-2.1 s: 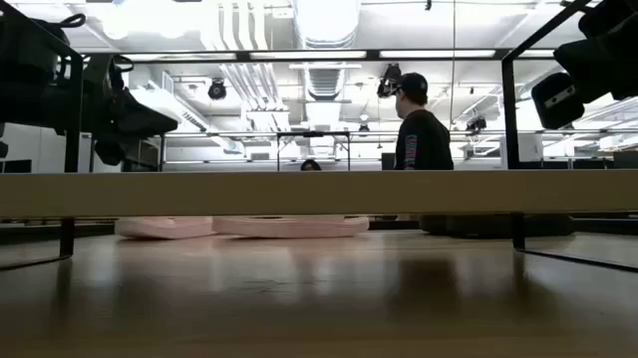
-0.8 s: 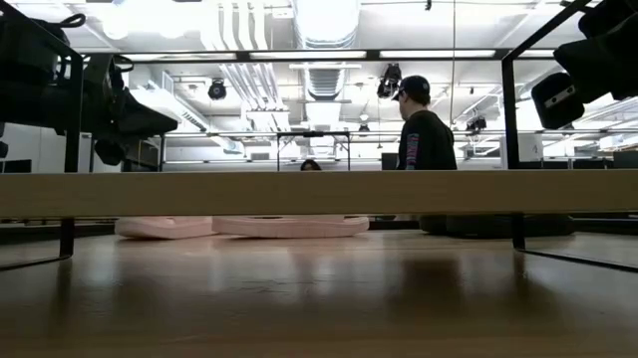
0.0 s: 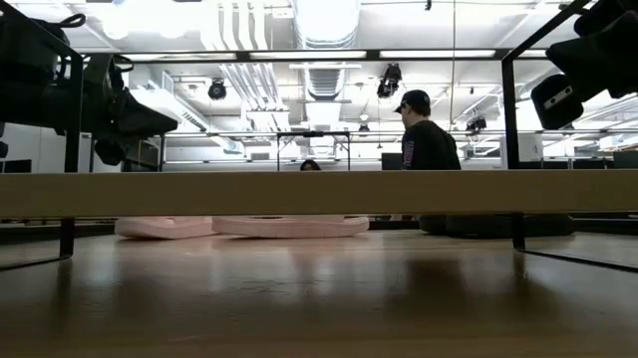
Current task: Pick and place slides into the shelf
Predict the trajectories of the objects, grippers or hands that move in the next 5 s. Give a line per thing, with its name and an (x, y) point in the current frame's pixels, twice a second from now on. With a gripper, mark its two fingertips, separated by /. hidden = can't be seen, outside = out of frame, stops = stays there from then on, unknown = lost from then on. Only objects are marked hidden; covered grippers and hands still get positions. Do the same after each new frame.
robot's left gripper: (175, 133)/(175, 133) (175, 133)/(175, 133) (170, 99)/(170, 99) (190, 52)/(190, 52) (220, 42)/(217, 32) (225, 51)/(221, 36) (221, 44)/(217, 28) (224, 50)/(220, 35) stops
robot's right gripper: (551, 49)/(551, 49) (526, 55)/(526, 55) (499, 48)/(499, 48) outside (455, 9)/(459, 30) (457, 18)/(465, 33) (481, 70)/(492, 72) (488, 110)/(504, 109) (489, 153)/(500, 143) (504, 180)/(514, 166) (518, 203)/(528, 186)

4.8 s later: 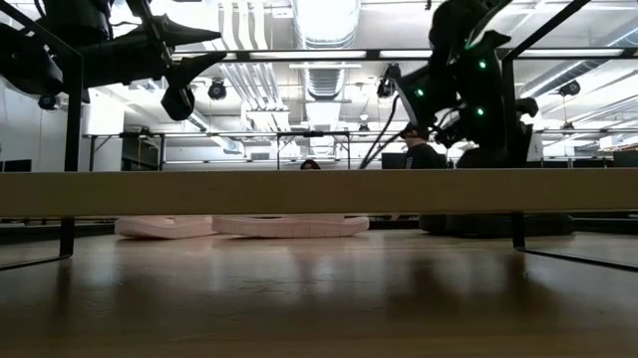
black slide sandal: (509, 218) (509, 218) (516, 218) (520, 216) (515, 199) (496, 160) (463, 111) (426, 59) (403, 25) (389, 4) (387, 12)
robot's right gripper: (508, 194)/(518, 178) (523, 205)/(531, 188) (531, 204)/(535, 194) (535, 199)/(535, 199) (523, 185)/(524, 185) (512, 156)/(512, 156) (477, 112)/(477, 112) (439, 56)/(439, 56) (409, 12)/(409, 12) outside outside

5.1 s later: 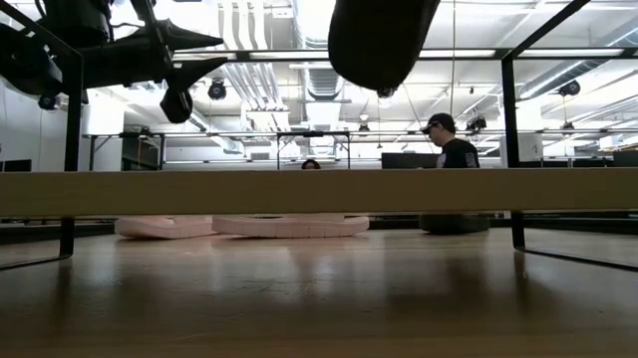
black slide sandal: (387, 15) (337, 15) (353, 25) (427, 51) (483, 72) (515, 85) (530, 94) (544, 107) (556, 131) stops
wooden shelf with black metal frame: (297, 192) (297, 192) (297, 192) (297, 192) (297, 192) (297, 192) (297, 192) (299, 194) (312, 194) stops
robot's right gripper: outside outside (379, 7)/(379, 7) (420, 49)/(420, 49) (452, 56)/(452, 56) (480, 75)/(480, 75) (496, 91)/(496, 91) (514, 106)/(514, 106) (551, 109)/(547, 108) (588, 85)/(563, 88) outside

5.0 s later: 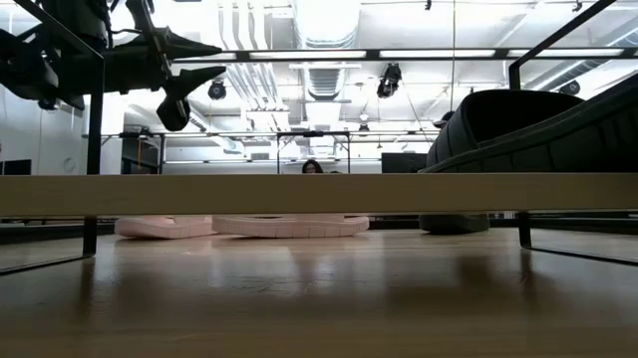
robot's right gripper: outside outside outside outside (439, 41)/(453, 49) (438, 107)/(451, 106) (434, 138)/(442, 132) (447, 166)/(452, 155) (464, 172)/(466, 160) (459, 190)/(461, 174) (472, 202)/(474, 185)

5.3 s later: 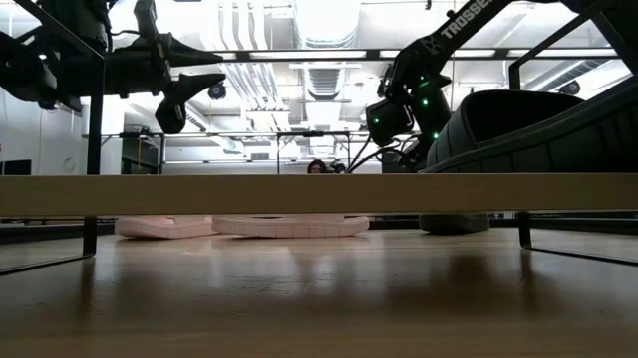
black slide sandal: (454, 217) (454, 217) (454, 217) (454, 216) (457, 213) (455, 188) (435, 137) (403, 82) (372, 35) (351, 35) (355, 52)
robot's right gripper: (464, 204)/(468, 189) (472, 209)/(475, 197) (464, 209)/(467, 200) (465, 206)/(465, 202) (468, 204)/(468, 203) (462, 184)/(462, 183) (454, 142)/(454, 142) (422, 70)/(422, 70) (390, 29)/(390, 29) (369, 20)/(369, 20) (365, 55)/(365, 55)

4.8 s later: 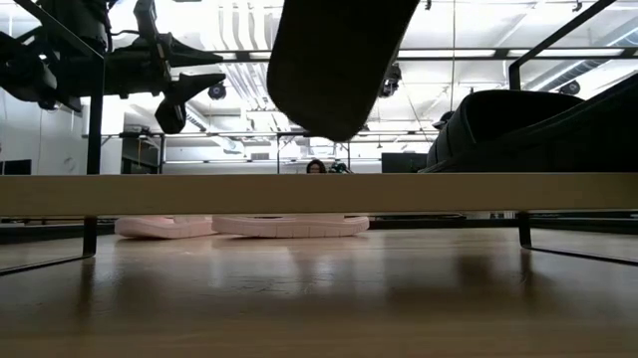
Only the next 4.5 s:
black slide sandal: (556, 134) (556, 134) (554, 137) (551, 140) (548, 142) (546, 145) (544, 147) (544, 149) stops
black slide sandal: (345, 45) (371, 62) (393, 67) (416, 72) (439, 78) (438, 84) (427, 94) (418, 104) (416, 118) (443, 110)
robot's right gripper: (362, 44)/(362, 44) (377, 65)/(377, 65) (387, 100)/(387, 100) (396, 133)/(396, 133) (397, 99)/(397, 99) (391, 108)/(391, 108) (374, 90)/(374, 90) (390, 127)/(390, 127) (398, 132)/(398, 132) (398, 117)/(398, 117)

